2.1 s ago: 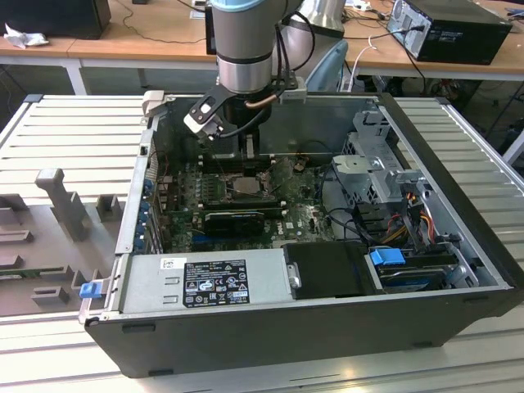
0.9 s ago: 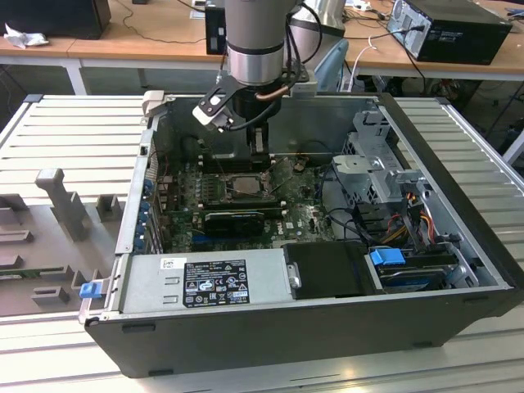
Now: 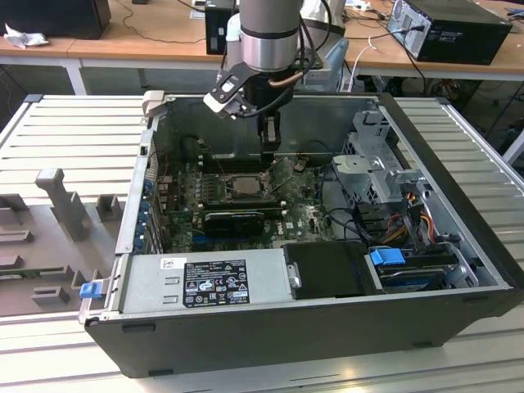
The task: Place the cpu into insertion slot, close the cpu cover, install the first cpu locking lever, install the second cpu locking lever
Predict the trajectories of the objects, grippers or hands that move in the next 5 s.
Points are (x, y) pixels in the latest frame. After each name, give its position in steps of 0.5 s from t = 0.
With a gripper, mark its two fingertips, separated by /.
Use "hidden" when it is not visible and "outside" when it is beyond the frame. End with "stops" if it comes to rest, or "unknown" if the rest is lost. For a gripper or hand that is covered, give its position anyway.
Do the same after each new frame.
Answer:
gripper: (268, 171)/(268, 170) (282, 170)/(282, 170) (291, 170)/(291, 169) (294, 170)/(294, 169) (305, 171)/(305, 170) (305, 176)/(305, 176) (303, 179)/(303, 179) (298, 179)/(298, 179) (297, 179)/(297, 179) stops

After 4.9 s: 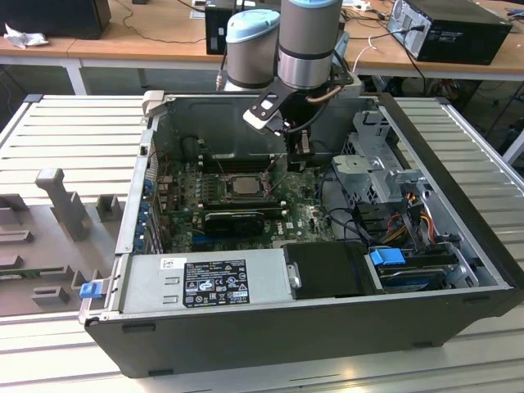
metal CPU socket cover: (275, 174) (274, 174) (274, 174) (273, 174) (272, 174) (271, 173) (270, 173) (269, 173) (268, 173) (266, 173) (264, 173)
gripper: (294, 179)/(294, 179) (293, 179)/(293, 179) (292, 179)/(292, 179) (291, 179)/(291, 179) (290, 179)/(289, 179) (288, 180)/(288, 179) (287, 180)/(287, 179) (285, 180)/(285, 179) (283, 180)/(283, 179) (280, 180)/(280, 180) (276, 180)/(276, 180)

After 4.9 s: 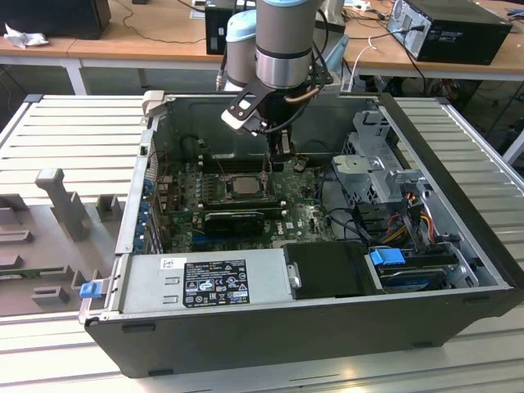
metal CPU socket cover: (264, 173) (261, 175) (257, 178) (253, 181) (249, 183) stops
gripper: (276, 180)/(276, 180) (274, 180)/(274, 180) (270, 180)/(270, 180) (266, 185)/(266, 184) (253, 188)/(253, 188) (249, 188)/(249, 188) (243, 188)/(243, 188) (241, 188)/(241, 188) (241, 185)/(241, 185) (241, 181)/(241, 181) (241, 178)/(241, 178)

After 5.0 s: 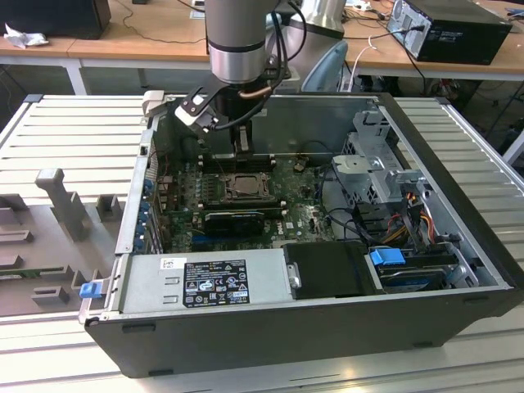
gripper: (241, 178)/(241, 178) (241, 177)/(241, 177) (241, 174)/(241, 174) (241, 169)/(241, 168) (241, 163)/(241, 163) stops

